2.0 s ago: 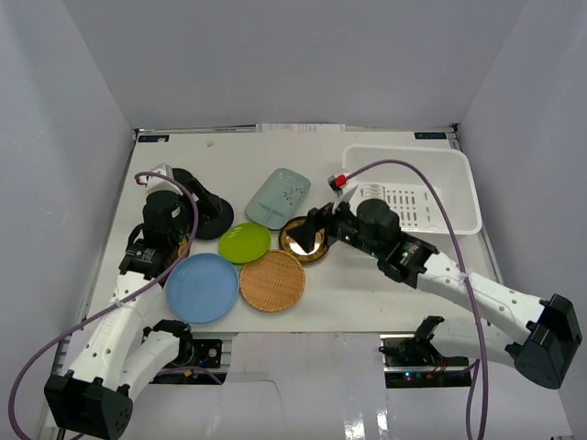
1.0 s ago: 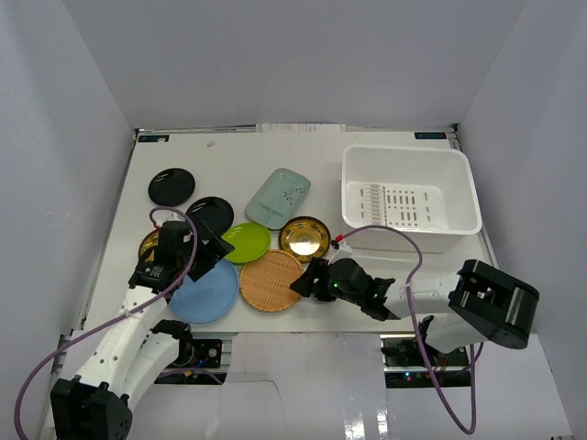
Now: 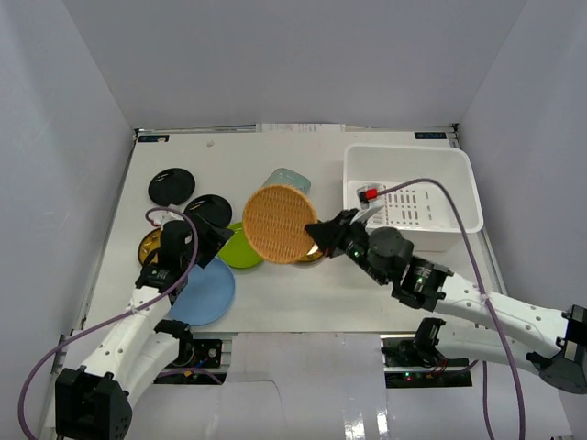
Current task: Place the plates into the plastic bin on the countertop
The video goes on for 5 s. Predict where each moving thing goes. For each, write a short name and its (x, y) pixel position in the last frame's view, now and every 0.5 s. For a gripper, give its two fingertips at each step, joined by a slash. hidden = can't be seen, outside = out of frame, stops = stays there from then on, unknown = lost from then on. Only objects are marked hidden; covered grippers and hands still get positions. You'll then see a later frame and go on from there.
woven wicker plate: (280, 224) (404, 158) (388, 191) (383, 203) (387, 204) stops
blue plate: (198, 290) (198, 290) (198, 290) (198, 290) (198, 290) (198, 290) (203, 289) (247, 218) (395, 171) (414, 203) (418, 202)
black plate: (172, 187) (172, 187) (172, 187) (172, 187) (171, 186) (170, 181) (187, 145) (226, 130) (325, 148) (383, 167) (408, 188)
robot's left gripper: (218, 247)/(232, 231) (194, 208)/(205, 189) (159, 217)/(166, 196) (151, 209)/(155, 193) (158, 196)/(158, 196) (153, 193)/(153, 193) (165, 163)/(165, 163) (198, 141)/(198, 141) (309, 148)/(309, 148) (357, 163)/(357, 163) (383, 183)/(383, 183)
robot's right gripper: (308, 223)/(309, 223) (422, 164)/(423, 164) (408, 196)/(408, 196) (396, 188)/(417, 202) (306, 223)/(325, 220) (240, 276)/(260, 269) (232, 282)/(232, 282) (291, 199)/(291, 199) (434, 194)/(434, 194) (433, 191)/(452, 204) (444, 164)/(457, 170)

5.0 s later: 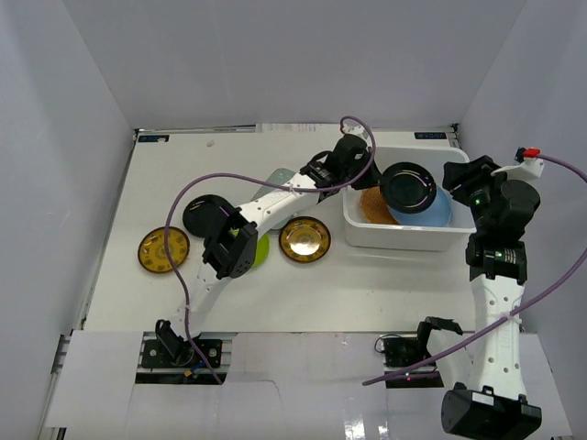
black plate: (408, 188) (412, 203) (419, 206) (420, 206) (420, 206) (420, 206) (420, 206) (417, 206) (415, 206) (412, 206) (408, 205)
lime green plate: (243, 245) (243, 245) (243, 245) (243, 246) (243, 246) (273, 204) (387, 179) (377, 196) (371, 202) stops
yellow patterned plate: (163, 249) (163, 249) (163, 249) (163, 249) (164, 248) (166, 247) (177, 240) (190, 206) (318, 164) (385, 179) (400, 208)
black plate: (207, 216) (207, 216) (207, 216) (207, 216) (203, 214) (205, 210) (223, 187) stops
robot's left gripper: (383, 180)/(383, 180) (362, 164)/(390, 162) (200, 196)/(220, 180) (186, 262)/(198, 238) (174, 285)/(180, 257) (167, 280)/(169, 262) (169, 258)/(169, 258) (167, 245)/(167, 245) (286, 155)/(286, 155) (383, 185)/(383, 185) (329, 156)/(353, 150)
robot's right gripper: (447, 163)/(459, 170) (376, 180)/(390, 181) (273, 248)/(286, 246) (261, 254)/(273, 258) (267, 261)/(267, 261) (304, 189)/(304, 189) (419, 182)/(419, 182) (396, 192)/(417, 206) (432, 121)/(436, 123) (439, 118)/(439, 118) (382, 145)/(384, 145)

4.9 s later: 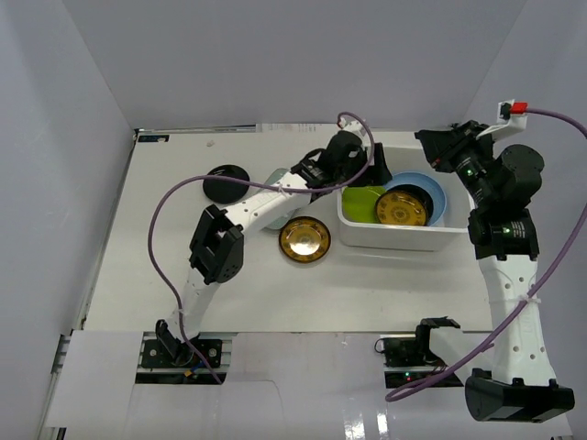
black plate: (226, 184) (226, 184) (226, 184) (228, 183) (221, 181) (225, 148) (308, 146) (377, 166) (397, 188) (408, 202) (408, 202)
yellow patterned plate: (305, 239) (305, 239) (305, 239) (305, 239) (300, 247) (303, 238) (371, 204) (401, 199) stops
robot's left gripper: (361, 176)/(388, 175) (206, 179)/(220, 160) (202, 203)/(211, 182) (209, 191)/(210, 189) (206, 192)/(206, 192) (196, 158)/(196, 158) (270, 139)/(270, 139) (348, 163)/(348, 163) (374, 182)/(395, 180) (274, 138)/(293, 129) (252, 181)/(266, 175)
robot's right gripper: (420, 131)/(422, 131) (282, 250)/(289, 247) (317, 267)/(335, 272) (320, 252)/(333, 261) (320, 250)/(320, 250) (318, 235)/(318, 235) (424, 166)/(424, 166) (427, 176)/(447, 192) (438, 145)/(454, 157) (401, 153)/(417, 158) (340, 172)/(355, 168)

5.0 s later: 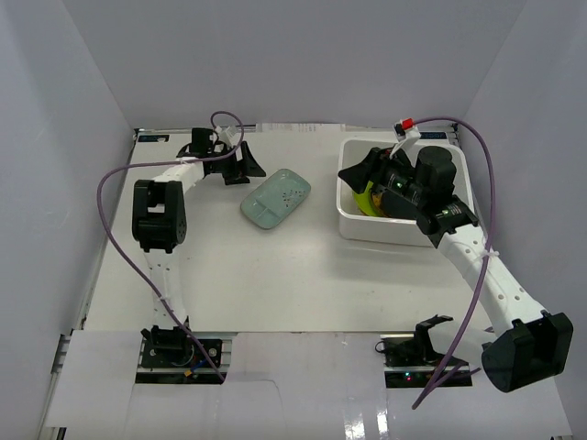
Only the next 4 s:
pale teal rectangular plate: (275, 198) (275, 198) (281, 204) (316, 162) (369, 153) (400, 172) (401, 185) stops
robot's left gripper: (250, 180)/(265, 174) (265, 189)/(272, 187) (268, 198)/(268, 198) (267, 156)/(267, 156) (361, 146)/(361, 146) (384, 170)/(384, 170) (379, 173)/(394, 171) (383, 140)/(404, 140) (305, 126)/(330, 140)
robot's right gripper: (340, 172)/(355, 168) (338, 170)/(353, 166) (340, 180)/(355, 177) (357, 169)/(373, 167) (406, 131)/(406, 131) (400, 145)/(401, 145) (390, 156)/(397, 157) (408, 154)/(427, 155) (431, 162)/(464, 167)

